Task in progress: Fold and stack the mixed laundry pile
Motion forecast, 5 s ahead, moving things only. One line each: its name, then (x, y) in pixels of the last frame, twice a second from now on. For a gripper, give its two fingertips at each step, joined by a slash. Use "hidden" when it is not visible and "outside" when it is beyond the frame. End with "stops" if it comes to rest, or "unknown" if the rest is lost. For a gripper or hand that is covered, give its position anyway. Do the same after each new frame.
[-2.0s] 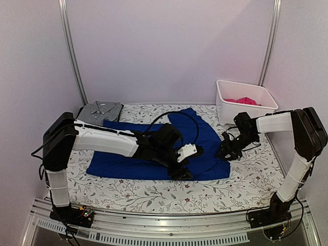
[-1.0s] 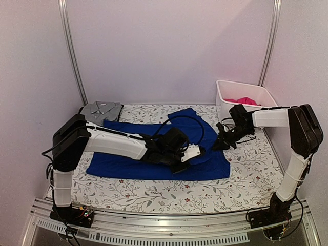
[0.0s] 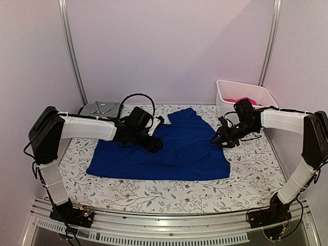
blue t-shirt: (165, 151) (165, 150) (165, 150) (165, 151) (168, 162) (167, 165) stops
robot's left gripper: (151, 139)/(162, 146) (141, 160)/(152, 163) (119, 152)/(130, 150) (114, 163)/(125, 159) (114, 178)/(125, 173) (104, 151)/(119, 144) (100, 139)/(112, 131) (101, 141)/(114, 134) (99, 141)/(111, 135) (99, 140)/(107, 136) (99, 139)/(105, 137)
robot's right gripper: (210, 143)/(215, 146) (212, 173)/(217, 176) (215, 150)/(220, 154) (207, 160)/(212, 163) (214, 177)/(219, 180) (209, 139)/(216, 143) (200, 117)/(206, 118) (200, 126)/(207, 125) (201, 127)/(202, 127) (201, 127)/(201, 127) (200, 124)/(200, 124)

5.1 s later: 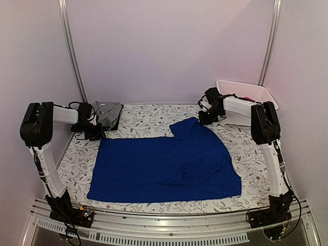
robot's left gripper: (100, 139)/(105, 137) (104, 137)/(104, 137) (104, 129)/(104, 129) (103, 127)/(103, 127) (99, 135)/(99, 135) (94, 146)/(94, 146) (93, 148)/(93, 148) (92, 145)/(92, 145) (93, 146)/(93, 146) (96, 153)/(96, 153) (95, 155)/(95, 155)
robot's right gripper: (200, 124)/(200, 124) (201, 122)/(201, 122) (204, 115)/(204, 115) (208, 115)/(208, 115) (213, 126)/(213, 126) (219, 137)/(219, 137) (220, 142)/(220, 142) (222, 146)/(222, 146) (222, 145)/(222, 145) (221, 159)/(221, 159) (221, 153)/(221, 153)

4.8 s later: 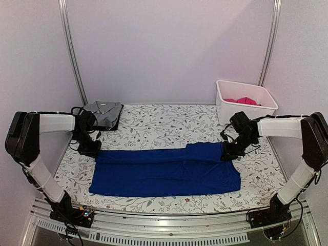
robot's left gripper: (97, 157)/(97, 157) (95, 155)/(96, 155) (102, 129)/(118, 131) (136, 126)/(152, 130) (145, 130)/(160, 135) (144, 130)/(159, 135) (142, 134)/(157, 139) (138, 136)/(153, 142) (136, 139)/(151, 146) (136, 136)/(151, 143) (136, 137)/(150, 144)
robot's right gripper: (221, 159)/(221, 159) (221, 158)/(222, 158) (221, 138)/(227, 139) (215, 141)/(221, 142) (211, 140)/(218, 141) (213, 144)/(217, 145) (213, 140)/(213, 140) (212, 170)/(212, 170) (216, 177)/(216, 177) (213, 158)/(217, 159) (191, 174)/(196, 172)

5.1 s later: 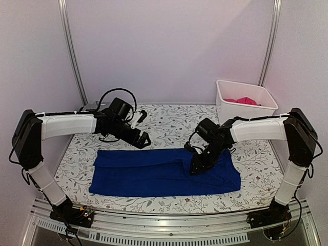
blue t-shirt: (167, 172) (167, 172) (167, 172) (167, 172) (167, 172) (162, 166) (157, 161) stops
robot's left gripper: (136, 137)/(150, 144) (135, 137)/(150, 144) (135, 137)/(149, 144) (129, 137)/(144, 143) (124, 143)/(140, 147) (112, 152)/(129, 153) (122, 141)/(137, 144) (162, 149)/(171, 151) (169, 156)/(178, 155) (176, 156)/(180, 156) (176, 158)/(181, 157)
robot's right gripper: (190, 175)/(196, 173) (190, 176)/(193, 176) (189, 171)/(190, 171) (193, 180)/(199, 178) (192, 171)/(200, 170) (185, 161)/(194, 159) (190, 143)/(198, 142) (205, 157)/(212, 159) (201, 153)/(208, 154) (199, 152)/(203, 153) (199, 155)/(203, 156)

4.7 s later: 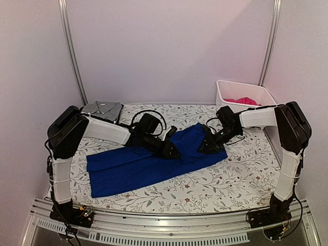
blue t-shirt: (156, 160) (156, 160) (156, 160) (156, 160) (156, 160) (156, 160) (154, 153) (152, 148) (155, 155) (158, 161) (161, 162)
robot's left gripper: (177, 156)/(181, 156) (176, 161)/(178, 160) (178, 162)/(178, 162) (178, 165)/(178, 165) (172, 165)/(177, 164) (150, 142)/(159, 141) (127, 145)/(140, 143) (120, 146)/(126, 146) (120, 161)/(123, 161) (136, 187)/(142, 189) (131, 161)/(138, 162)
robot's right gripper: (198, 151)/(202, 153) (201, 156)/(202, 156) (207, 151)/(207, 151) (208, 156)/(208, 156) (206, 150)/(209, 151) (196, 141)/(201, 142) (193, 147)/(198, 148) (187, 127)/(193, 127) (188, 107)/(195, 108) (194, 129)/(200, 130) (187, 143)/(190, 143)

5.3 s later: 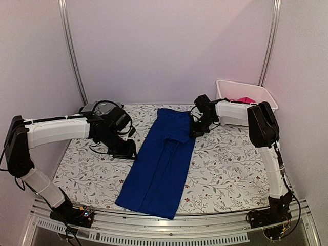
blue t-shirt: (162, 160) (169, 150) (169, 150) (169, 150) (169, 150) (169, 150) (169, 151) (169, 148) (170, 140) (171, 136) (170, 135)
robot's left gripper: (129, 158)/(137, 158) (137, 155)/(144, 155) (139, 162)/(147, 162) (126, 188)/(134, 187) (131, 194)/(138, 193) (135, 197)/(139, 196) (138, 200)/(138, 200) (143, 184)/(143, 184) (150, 148)/(150, 148) (149, 136)/(149, 136) (148, 132)/(148, 132)
robot's right gripper: (191, 137)/(192, 137) (187, 123)/(191, 123) (189, 127)/(194, 128) (193, 180)/(200, 181) (191, 194)/(198, 196) (190, 197)/(193, 198) (194, 202)/(194, 202) (191, 181)/(191, 181) (192, 149)/(192, 149) (192, 132)/(192, 132) (189, 132)/(189, 132)

